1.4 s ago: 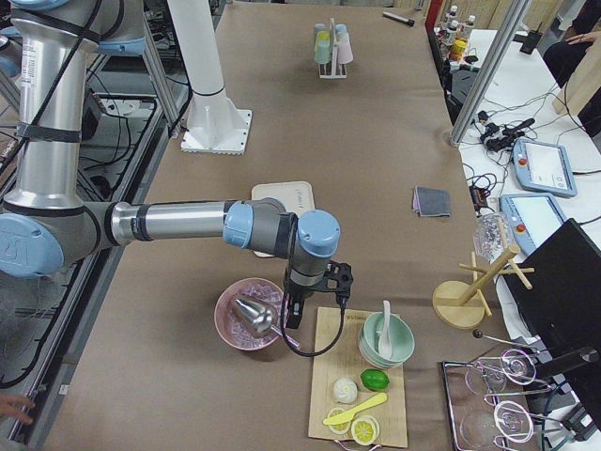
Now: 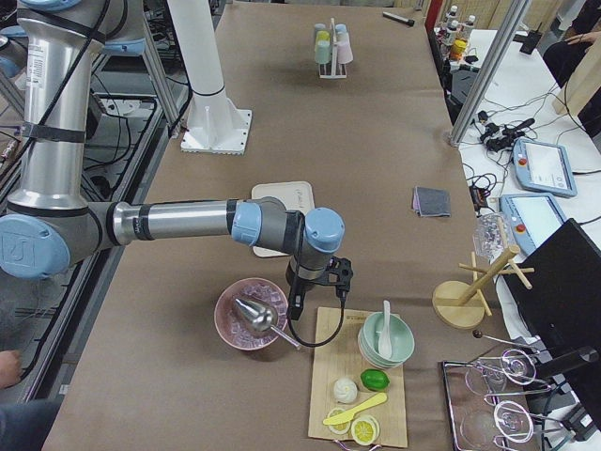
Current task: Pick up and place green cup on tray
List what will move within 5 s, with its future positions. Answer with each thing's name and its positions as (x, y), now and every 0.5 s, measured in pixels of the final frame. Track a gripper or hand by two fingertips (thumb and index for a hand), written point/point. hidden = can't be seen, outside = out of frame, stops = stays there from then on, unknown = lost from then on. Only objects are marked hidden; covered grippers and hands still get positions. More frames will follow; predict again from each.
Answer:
hand on the left: (21, 354)/(22, 372) outside outside outside outside outside (58, 207)/(51, 215) (54, 210)/(45, 218) (47, 216)/(36, 223) stops
robot's left gripper: outside outside outside outside/(333, 4) (325, 9)/(327, 16) (318, 13)/(320, 19) (318, 19)/(318, 26) (315, 33)/(312, 40) (310, 45)/(303, 52) (316, 49)/(304, 56) (325, 47)/(308, 55)
robot's right gripper: (295, 283)/(291, 314) (300, 268)/(295, 298) (307, 252)/(300, 279) (305, 239)/(301, 265) (299, 234)/(297, 258) (293, 237)/(294, 259) (292, 245)/(293, 264) (292, 246)/(293, 262) (292, 248)/(293, 260) stops

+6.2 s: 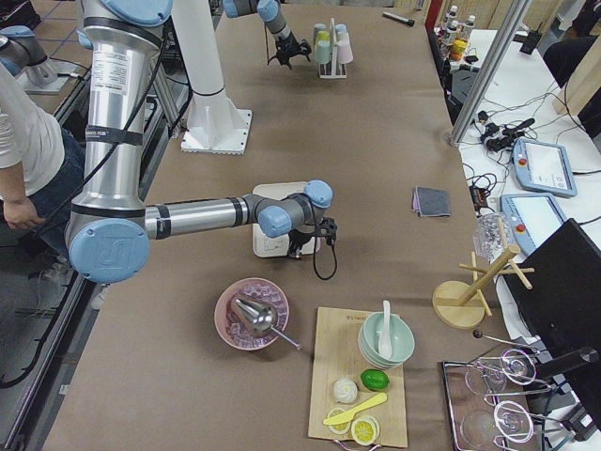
cream tray: (285, 219) (285, 219) (287, 217) (289, 215) (291, 212) (296, 203) (302, 192) (310, 177) (319, 161) (318, 144) (317, 127)
robot's left gripper: (309, 60)/(292, 67) (306, 51)/(290, 55) (304, 53)/(289, 52) (307, 57)/(293, 51) (312, 56)/(300, 48) (319, 58)/(308, 48) (321, 57)/(309, 46) (320, 55)/(309, 44) (320, 59)/(309, 47) (322, 59)/(311, 46) (324, 56)/(313, 43)
robot's right gripper: (290, 255)/(290, 258) (290, 256)/(290, 257) (290, 255)/(290, 257) (289, 251)/(289, 252) (292, 245)/(291, 247) (294, 240)/(294, 241) (299, 231)/(299, 232) (313, 211)/(313, 212) (323, 189)/(323, 191) (324, 167)/(324, 168) (323, 150)/(323, 151)

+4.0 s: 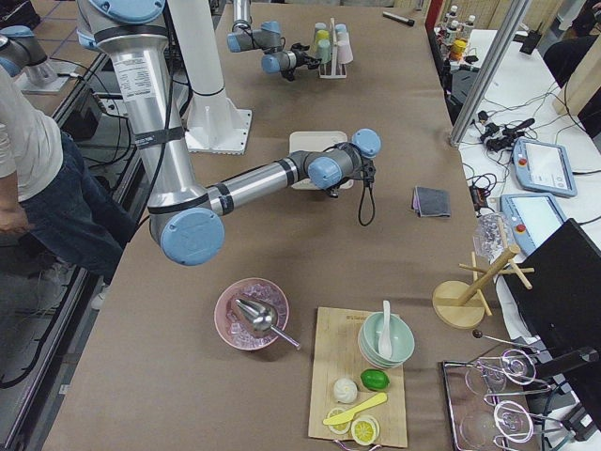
cream tray: (319, 160) (318, 143) (317, 126) (316, 122) (315, 124) (317, 125) stops
hand on the left: (35, 226)/(24, 234) (35, 226)/(25, 234) (36, 226)/(25, 234) (31, 226)/(21, 233) (27, 225)/(16, 230) (28, 221)/(18, 227) (29, 217)/(20, 224) (30, 215)/(21, 222) (32, 214)/(22, 221) (30, 214)/(21, 221) (24, 216)/(13, 222)
robot's right gripper: (323, 188)/(323, 189) (324, 166)/(324, 167) (323, 149)/(323, 150) (318, 144)/(318, 145) (317, 145)/(317, 146) (318, 143)/(318, 144) (319, 143)/(319, 144) (323, 138)/(322, 150) (335, 139)/(334, 158) (340, 151)/(342, 172) (333, 172)/(338, 195)

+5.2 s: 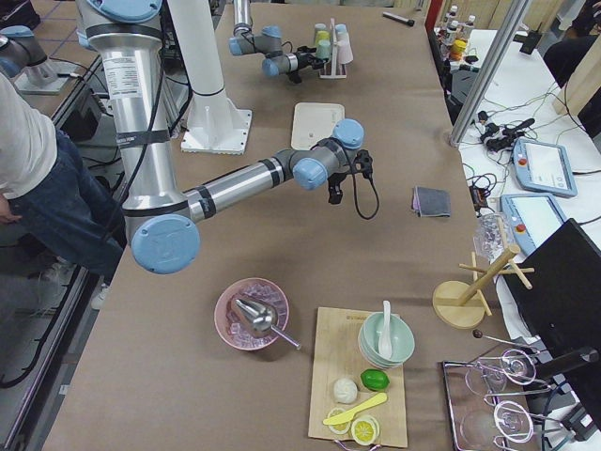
green cup: (323, 52) (324, 52) (324, 52) (324, 51) (325, 51) (325, 50) (326, 50) (326, 49) (327, 46) (328, 42) (328, 37)
robot's left gripper: (328, 59)/(317, 49) (329, 58)/(319, 48) (330, 58)/(320, 47) (331, 58)/(322, 47) (333, 59)/(324, 49) (333, 59)/(324, 50) (333, 58)/(325, 50) (334, 57)/(326, 49) (335, 54)/(326, 47) (336, 48)/(328, 41) (336, 44)/(327, 36)
robot's right gripper: (325, 179)/(330, 203) (317, 197)/(324, 221) (324, 218)/(330, 244) (323, 235)/(328, 263) (321, 257)/(328, 286) (324, 272)/(328, 303) (323, 283)/(326, 315) (325, 287)/(328, 319) stops

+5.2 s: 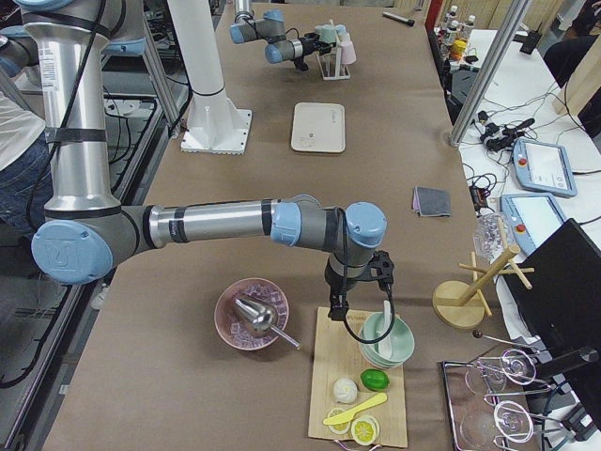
green cup: (328, 36) (329, 34) (330, 32) (329, 51) (328, 71) (328, 80) (329, 84) (330, 89) (331, 95) (332, 101) (332, 105)
robot's left gripper: (336, 43)/(327, 35) (336, 37)/(327, 29) (339, 39)/(330, 34) (341, 62)/(332, 66) (340, 71)/(330, 83) (338, 85)/(328, 97) (340, 84)/(330, 95) (339, 86)/(330, 95) (340, 96)/(332, 102) (341, 102)/(333, 110) (342, 103)/(334, 111)

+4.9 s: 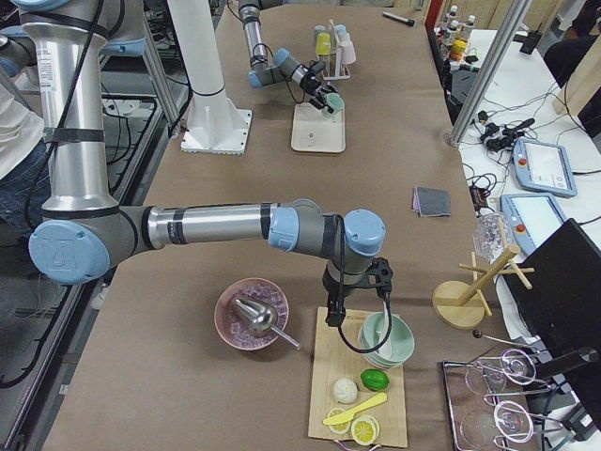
robot's left gripper: (342, 103)/(334, 112) (340, 103)/(332, 111) (338, 104)/(329, 112) (337, 107)/(328, 116) (337, 108)/(328, 117) (337, 108)/(327, 117) (336, 108)/(326, 118) (336, 107)/(324, 118) (337, 102)/(325, 112) (342, 94)/(328, 103) (358, 81)/(345, 91)

